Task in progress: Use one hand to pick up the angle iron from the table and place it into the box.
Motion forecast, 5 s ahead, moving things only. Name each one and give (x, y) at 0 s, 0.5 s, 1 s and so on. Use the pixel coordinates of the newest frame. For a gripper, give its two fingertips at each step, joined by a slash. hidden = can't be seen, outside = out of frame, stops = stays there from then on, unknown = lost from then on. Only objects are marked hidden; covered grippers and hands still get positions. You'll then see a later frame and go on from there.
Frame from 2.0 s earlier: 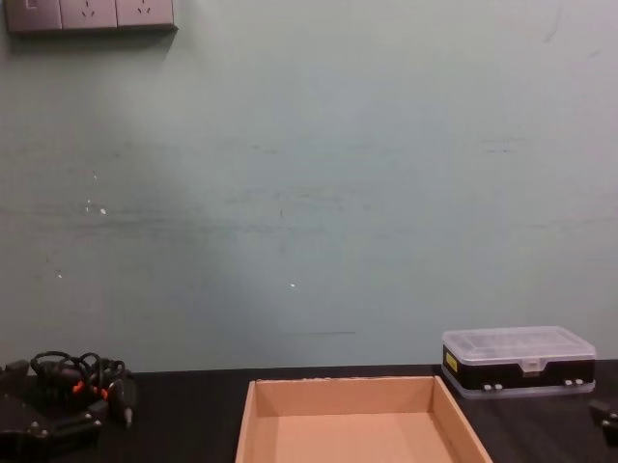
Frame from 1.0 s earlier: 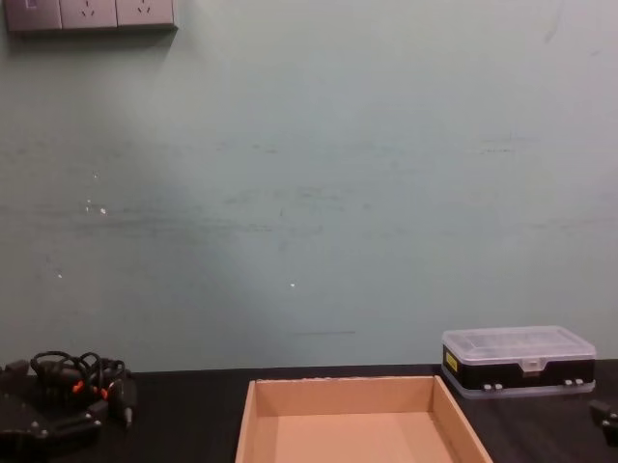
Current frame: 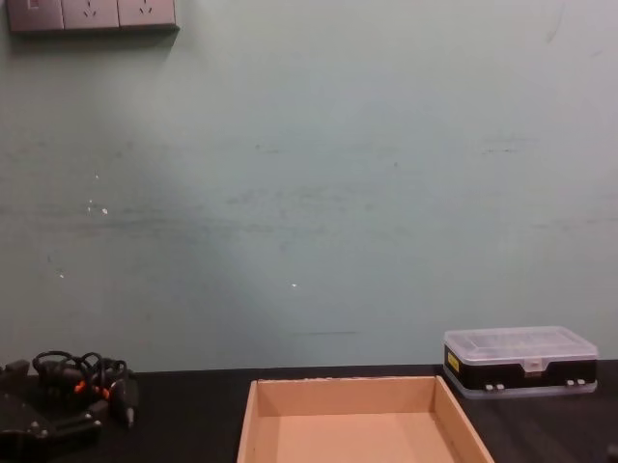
silver angle bracket: hidden hidden hidden hidden hidden hidden (589, 461) (483, 423) (413, 408) (404, 431) (404, 432)
robot's right gripper: (613, 450)/outside outside outside outside outside outside outside (480, 425)/(501, 400) (408, 404)/(430, 385) (391, 427)/(413, 409) (392, 430)/(414, 412)

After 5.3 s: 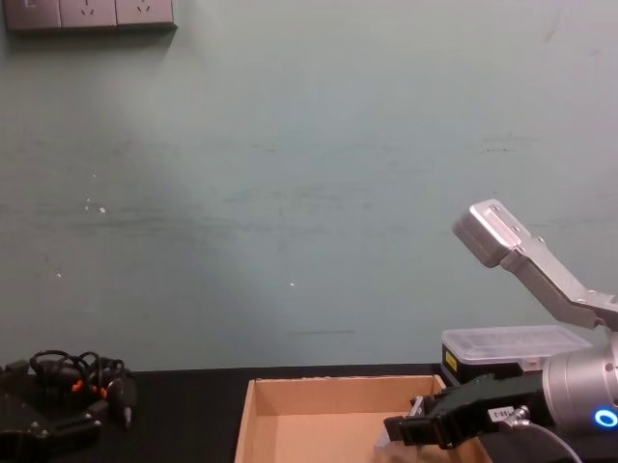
silver angle bracket: (404, 433) (406, 450) stops
robot's right gripper: (392, 429)/(414, 411) (389, 431)/(416, 409) (380, 439)/(426, 401) (384, 430)/(431, 391) outside/(491, 443) outside outside outside outside outside outside

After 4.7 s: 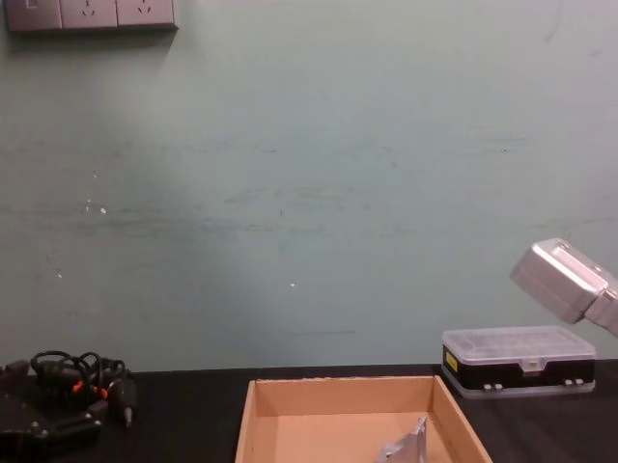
silver angle bracket: hidden (436, 461) (366, 422) (360, 431) (354, 441) (349, 450) stops
robot's right gripper: outside outside (381, 405)/(386, 401) (351, 414)/(357, 411) (346, 421)/(352, 417) (333, 428)/(359, 411) (320, 436)/(371, 403) (329, 427)/(384, 389) outside/(421, 416) outside outside

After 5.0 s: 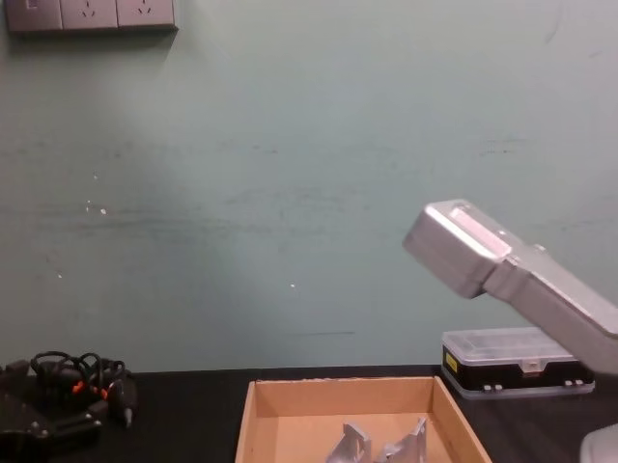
silver angle bracket: hidden hidden hidden hidden hidden hidden hidden (374, 395) (380, 395) (370, 397) (362, 410)
robot's right gripper: outside outside outside outside outside outside outside/(343, 448) (337, 378)/(364, 360) (348, 376)/(374, 363) (340, 381)/(365, 368) (335, 383)/(368, 365)

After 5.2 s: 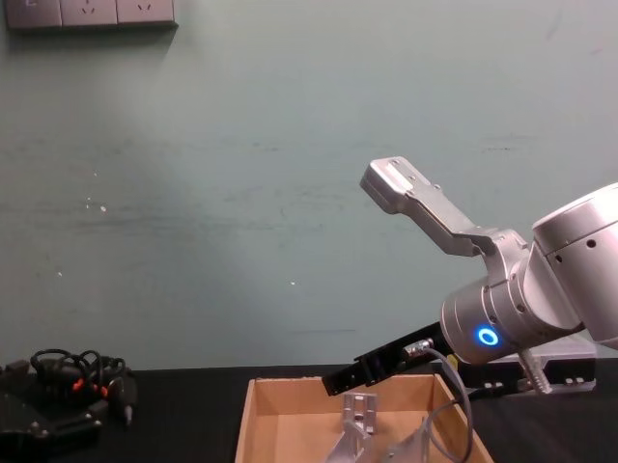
robot's right gripper: (330, 386)/(372, 363) (325, 389)/(379, 360) (333, 391)/(389, 360) (365, 385)/(426, 350) (401, 406)/(469, 372) (402, 409)/(471, 376) (521, 420)/(587, 377) (595, 412)/outside stops

